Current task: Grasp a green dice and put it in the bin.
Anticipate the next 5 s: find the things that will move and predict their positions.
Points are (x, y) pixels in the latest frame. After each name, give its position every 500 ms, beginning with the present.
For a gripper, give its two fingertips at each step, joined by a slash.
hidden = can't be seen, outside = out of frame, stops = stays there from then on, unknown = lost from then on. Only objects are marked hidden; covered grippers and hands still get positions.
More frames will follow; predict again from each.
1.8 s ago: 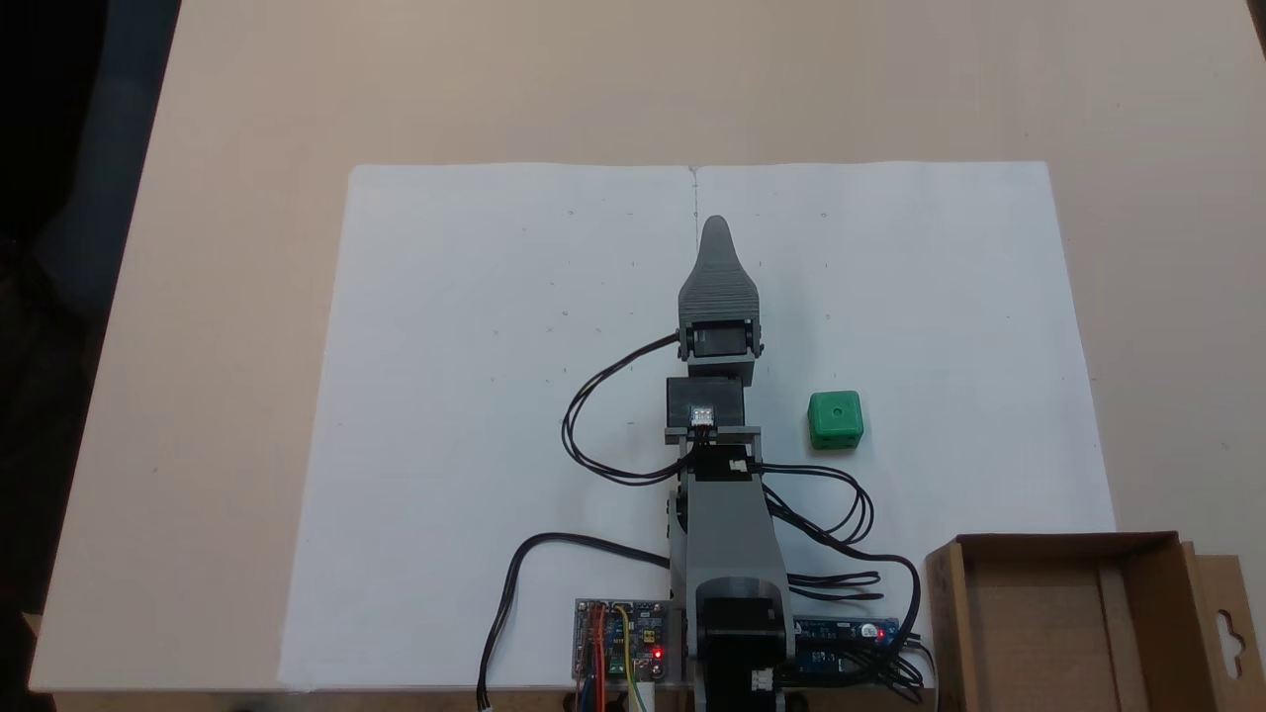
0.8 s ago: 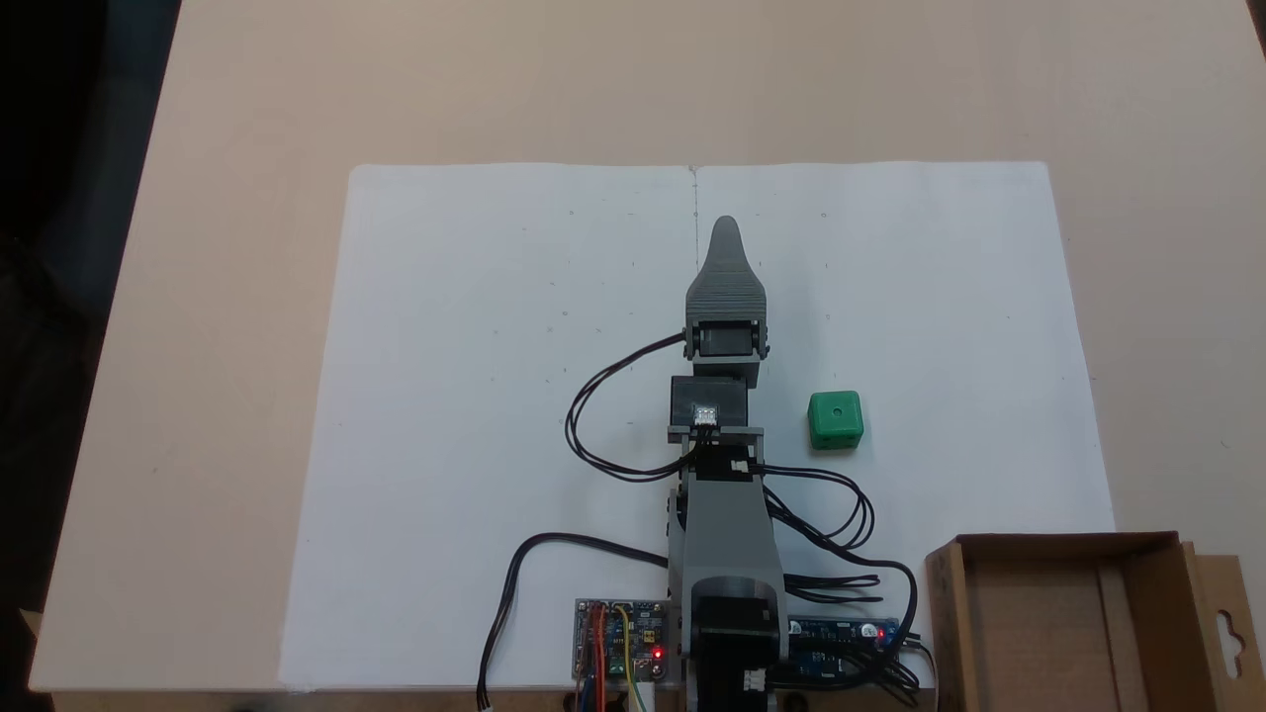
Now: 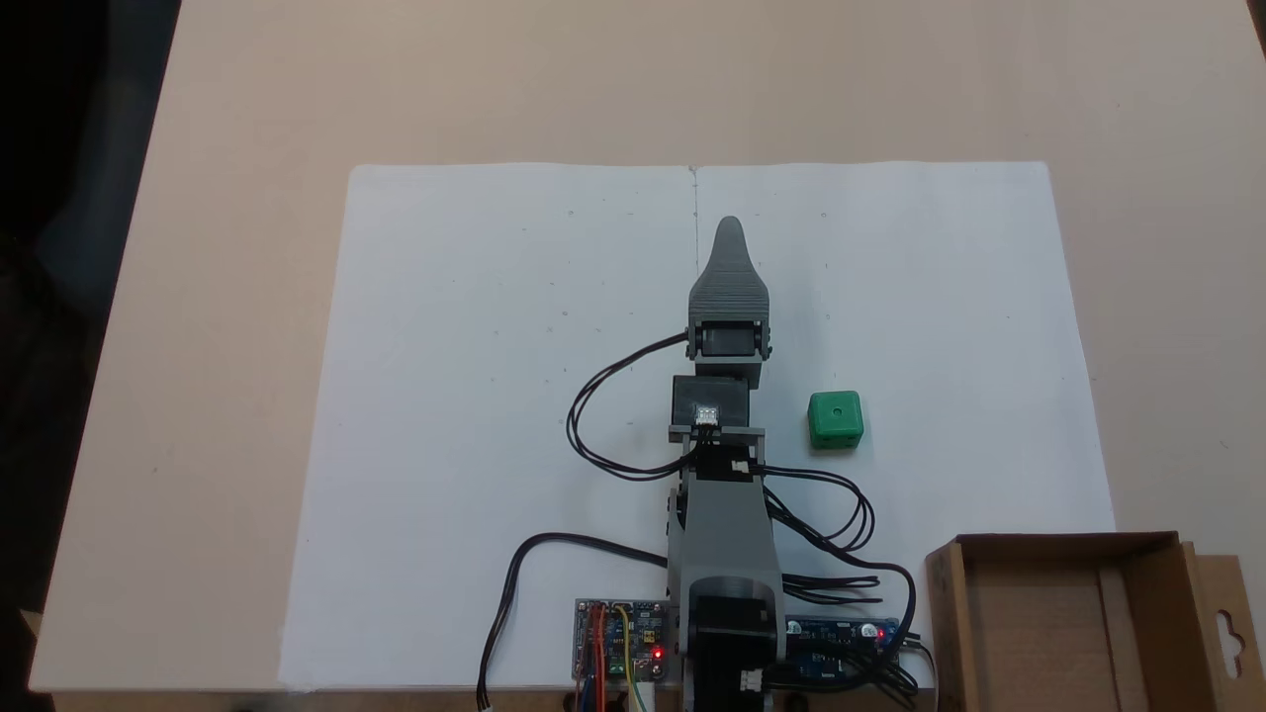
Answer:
grey robot gripper: (730, 218)/(730, 227) (746, 196)/(745, 206) (762, 175)/(760, 185) (793, 208)/(790, 218) (847, 322)/(841, 332) (846, 367)/(836, 376) (845, 412)/(832, 420) (886, 380)/(831, 423) (865, 385)/(809, 442) (839, 394)/(789, 455) (836, 392)/(788, 453)

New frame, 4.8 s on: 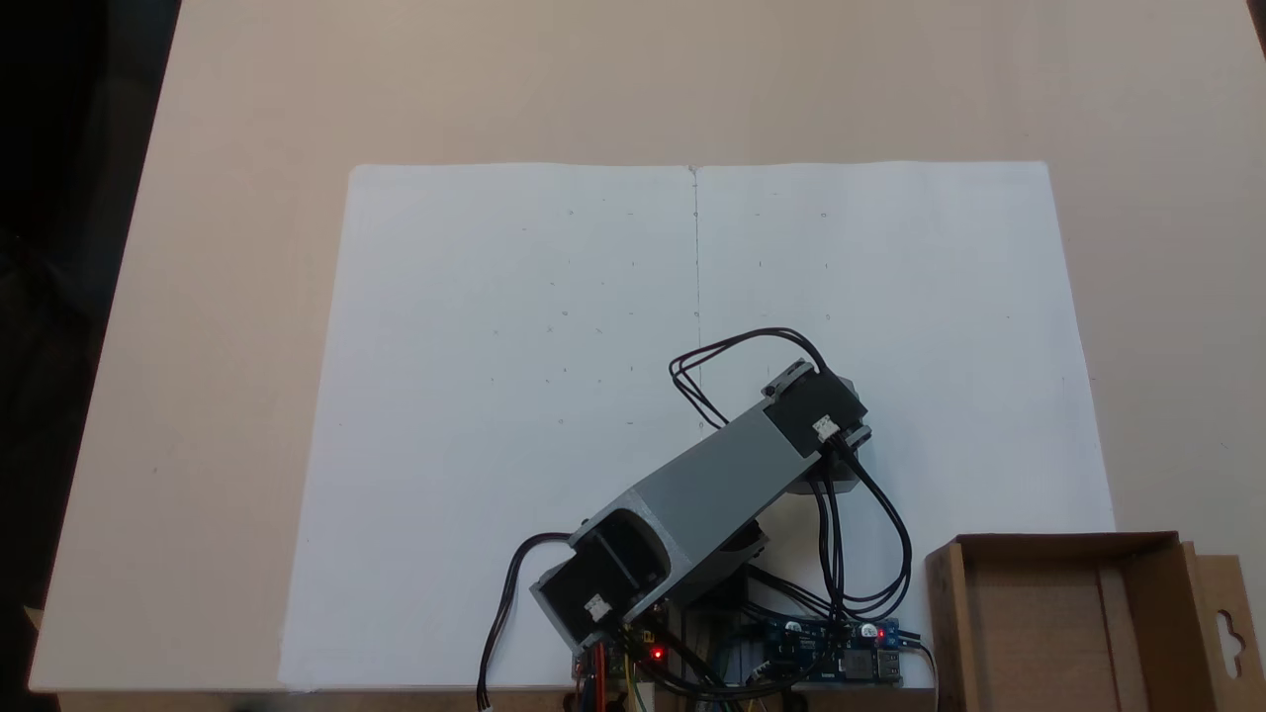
grey robot gripper: (831, 392)/(783, 455) (843, 392)/(795, 451) (841, 380)/(795, 439) (854, 376)/(808, 433) (863, 381)/(816, 436) (864, 384)/(817, 438) (863, 388)/(818, 439) (859, 393)/(819, 437) (856, 398)/(820, 436) stops

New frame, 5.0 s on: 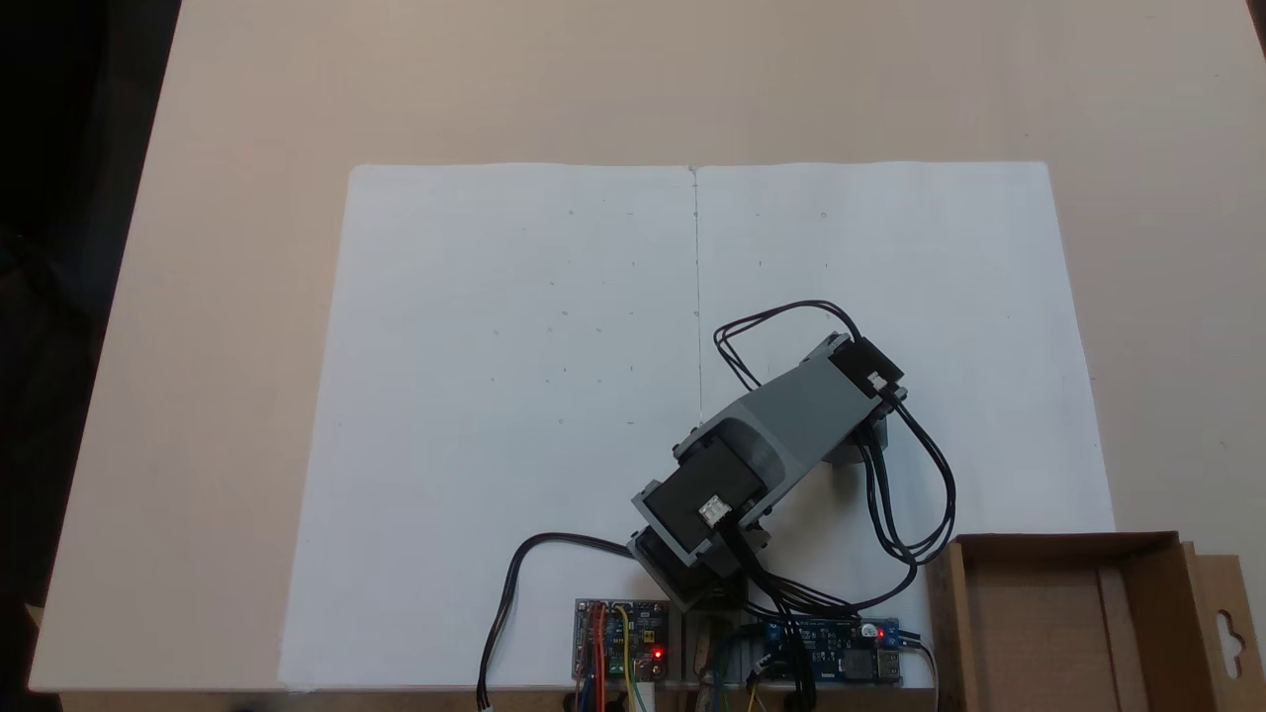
grey robot gripper: (851, 405)/(819, 435) (851, 405)/(819, 435) (939, 369)/(903, 399) (1183, 380)/(1127, 402) (1133, 569)/(1079, 563) (1199, 476)/(1160, 481) (1264, 384)/(1242, 400) (1082, 342)/(1066, 358) (898, 301)/(890, 316) (714, 259)/(714, 275) (705, 249)/(707, 261)

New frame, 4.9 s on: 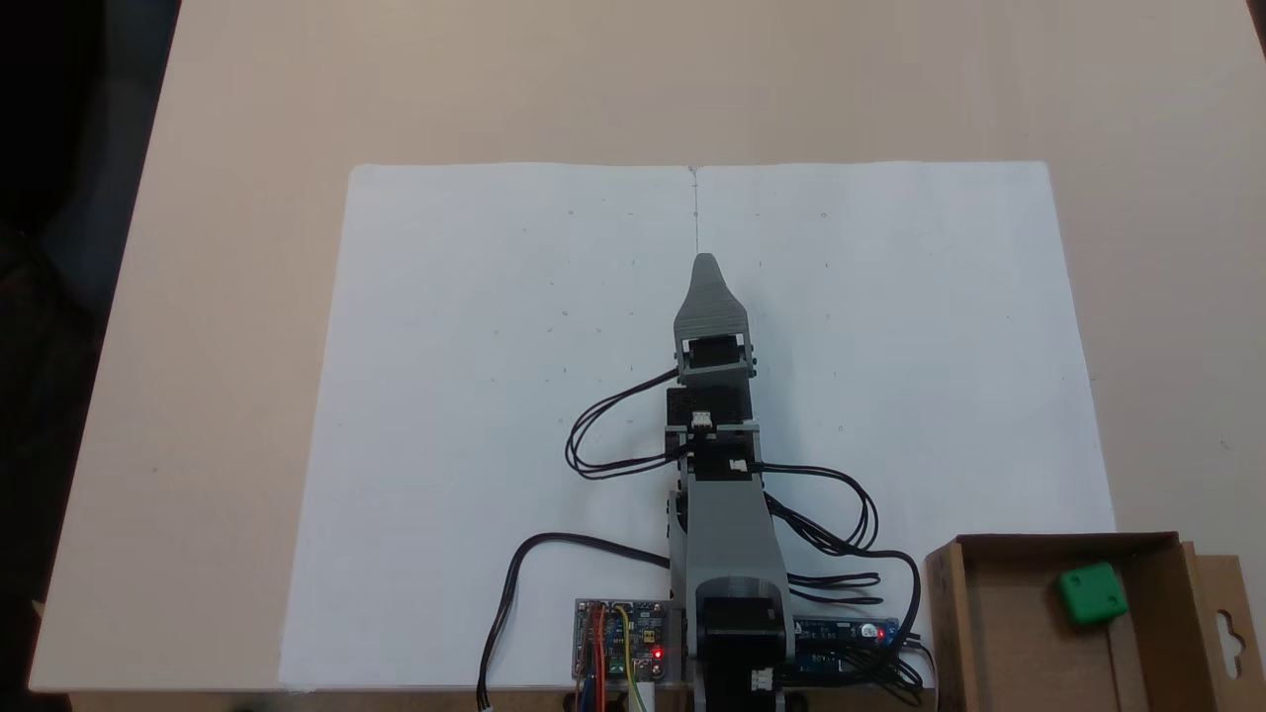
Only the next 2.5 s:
grey robot gripper: (704, 255)/(706, 267) (710, 225)/(710, 237) (716, 214)/(716, 225) (726, 214)/(725, 225) (736, 214)/(735, 225) (746, 214)/(744, 225)

